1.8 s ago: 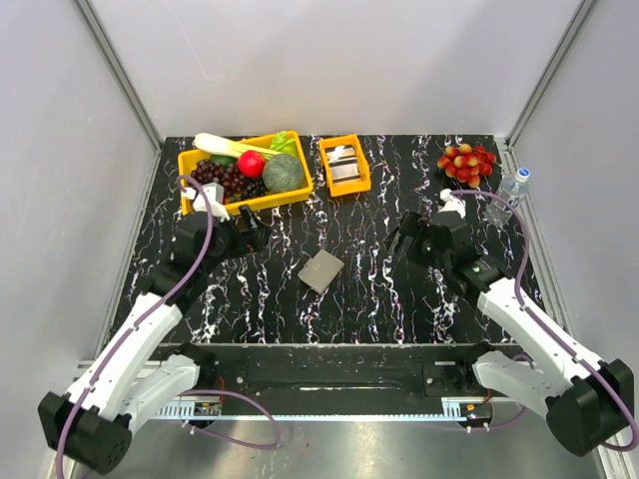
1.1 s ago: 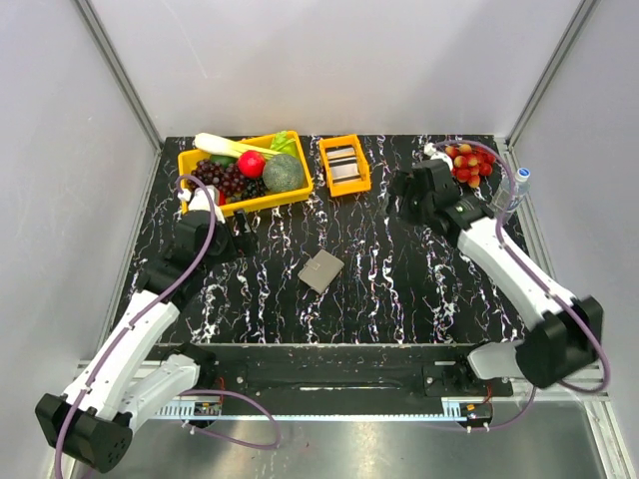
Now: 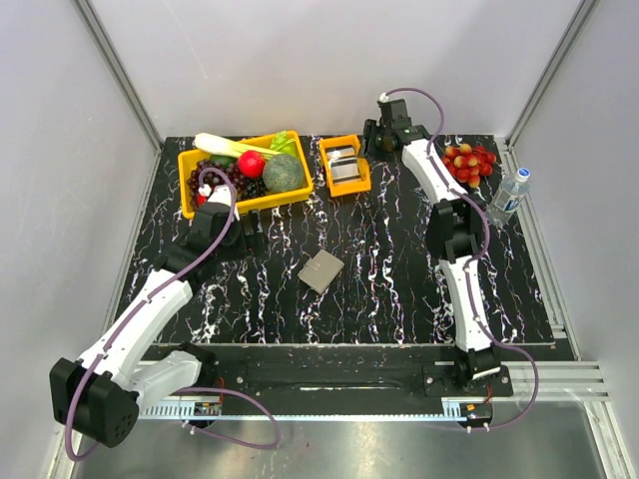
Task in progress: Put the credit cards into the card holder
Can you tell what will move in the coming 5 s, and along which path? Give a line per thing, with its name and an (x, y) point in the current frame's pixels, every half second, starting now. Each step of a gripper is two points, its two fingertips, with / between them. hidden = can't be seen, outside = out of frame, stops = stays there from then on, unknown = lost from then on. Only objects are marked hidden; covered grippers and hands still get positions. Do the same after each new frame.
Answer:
small orange bin: (344, 165) (346, 162) (348, 161) (357, 172) (375, 206) (391, 236) (396, 236) (396, 234) stops
stack of credit cards: (343, 164) (345, 161) (347, 160) (356, 171) (374, 204) (393, 235) (399, 235) stops
left gripper: (262, 247)/(254, 213) (262, 249)/(254, 214) (262, 249)/(254, 215) (265, 251)/(255, 216) (273, 256)/(259, 221) (282, 263)/(263, 229) (286, 269)/(266, 235) (288, 272)/(270, 238) (295, 276)/(277, 242) (308, 278)/(292, 244) (313, 276)/(297, 246)
right gripper: (360, 153)/(367, 159) (362, 160)/(368, 163) (365, 166)/(370, 168) (373, 176)/(378, 177) (389, 210)/(395, 213) (404, 246)/(410, 250) (405, 246)/(413, 252) (402, 237)/(412, 249) (389, 246)/(400, 257) (340, 262)/(353, 271) (328, 261)/(342, 270)

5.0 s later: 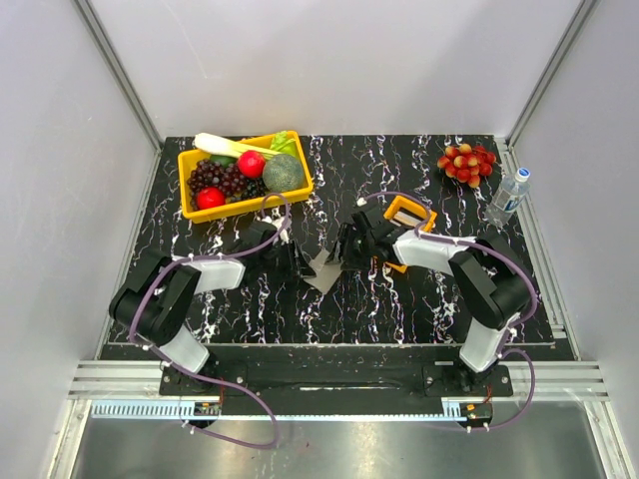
grey card holder: (323, 271) (322, 264) hidden hidden hidden (330, 294) stops
left gripper: (313, 275)/(298, 246) (313, 271)/(304, 249) (343, 289)/(338, 270) (364, 304)/(360, 286) (352, 307)/(350, 287) (329, 308)/(329, 284) (318, 309)/(321, 282) (320, 303)/(325, 279) stops
right gripper: (327, 260)/(341, 269) (348, 253)/(359, 262) (376, 254)/(385, 264) (394, 258)/(401, 267) (390, 263)/(397, 272) (379, 269)/(383, 278) (347, 276)/(359, 280) (332, 286)/(347, 288) (329, 291)/(346, 291) (331, 296)/(347, 295) (332, 299)/(345, 298)

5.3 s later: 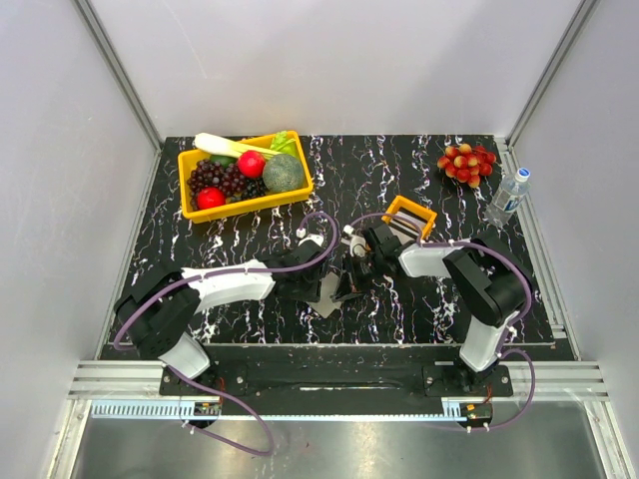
grey card holder: (327, 294) (329, 294) (319, 291) (310, 287) stops
left gripper: (316, 301)/(321, 279) (320, 297)/(325, 276) (312, 293)/(313, 265) (304, 288)/(301, 253) (315, 277)/(312, 237) (344, 268)/(342, 229) (357, 265)/(354, 228) (357, 265)/(357, 229) (359, 264)/(360, 229) (364, 262)/(365, 226) (364, 262)/(365, 225)
right gripper: (332, 299)/(340, 299) (335, 304)/(344, 306) (360, 270)/(369, 274) (385, 234)/(393, 241) (407, 199)/(413, 208) (413, 189)/(418, 199) (413, 195)/(419, 203) (416, 200)/(425, 208) (417, 207)/(427, 214) (407, 220)/(413, 227) (403, 224)/(410, 231)

